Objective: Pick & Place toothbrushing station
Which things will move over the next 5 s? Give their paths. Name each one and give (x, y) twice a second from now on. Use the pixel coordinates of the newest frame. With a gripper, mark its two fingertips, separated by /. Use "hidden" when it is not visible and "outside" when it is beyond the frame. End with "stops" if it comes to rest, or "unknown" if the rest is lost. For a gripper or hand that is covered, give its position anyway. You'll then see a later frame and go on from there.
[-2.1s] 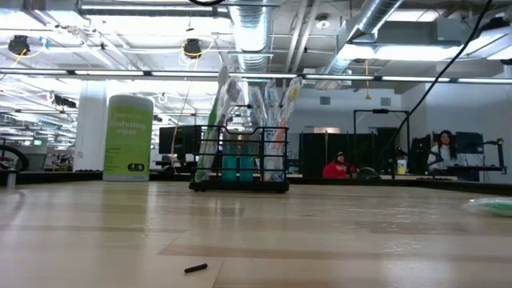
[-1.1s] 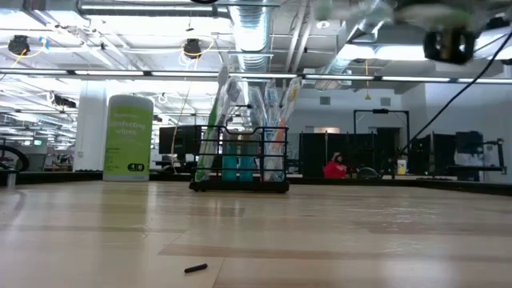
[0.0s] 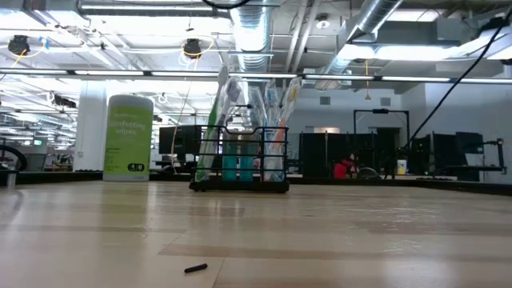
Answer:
green toothbrush in clear wrapper: hidden hidden hidden hidden hidden hidden hidden (248, 28) (204, 63) (197, 74) (208, 82)
robot's left gripper: outside outside outside outside outside outside outside (249, 1)/outside (212, 48)/(213, 48) (203, 54)/(203, 54) (213, 64)/(214, 64)

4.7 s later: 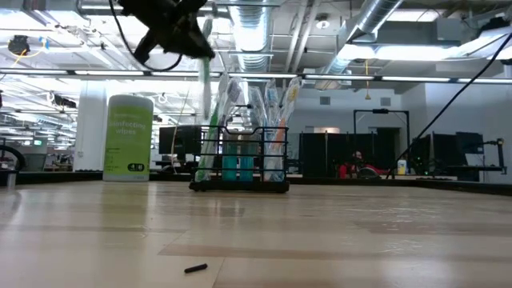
green toothbrush in clear wrapper: (206, 70) (210, 91) (212, 109) (213, 121) (213, 126) stops
robot's left gripper: (211, 60)/(212, 59) (216, 74)/(217, 73) (221, 88)/(221, 88) (222, 101)/(223, 101) (221, 110)/(223, 110) (222, 117)/(225, 117) (218, 117)/(230, 113) (210, 87)/(230, 74) (211, 26)/(212, 25) (213, 11)/(213, 11) (214, 7)/(214, 7)

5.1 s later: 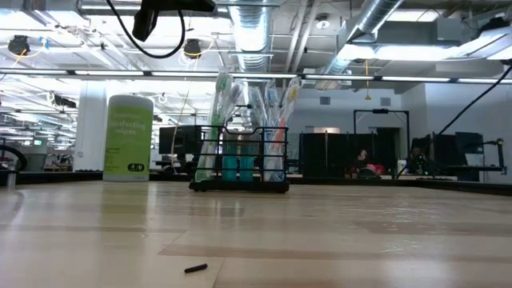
robot's left gripper: (214, 7)/(215, 6) (215, 7)/(215, 6) (214, 7)/(214, 7) (214, 7)/(214, 7) (214, 7)/(214, 7) (214, 7)/(214, 7) outside outside outside (176, 5)/(176, 5) (135, 14)/(135, 13)
robot's right gripper: outside outside outside (399, 28)/(399, 28) (403, 48)/(403, 48) (398, 71)/(398, 71) (397, 74)/(397, 74) stops

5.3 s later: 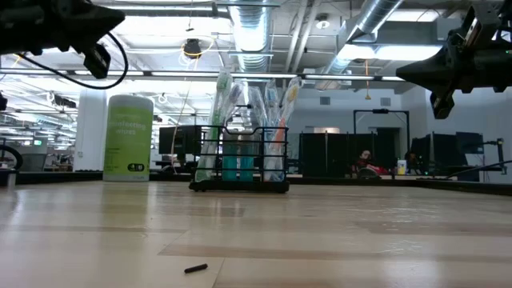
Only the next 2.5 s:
robot's left gripper: (127, 18)/(127, 18) (122, 29)/(122, 29) (126, 33)/(126, 33) (126, 40)/(126, 39) (122, 58)/(122, 58) (122, 61)/(122, 61)

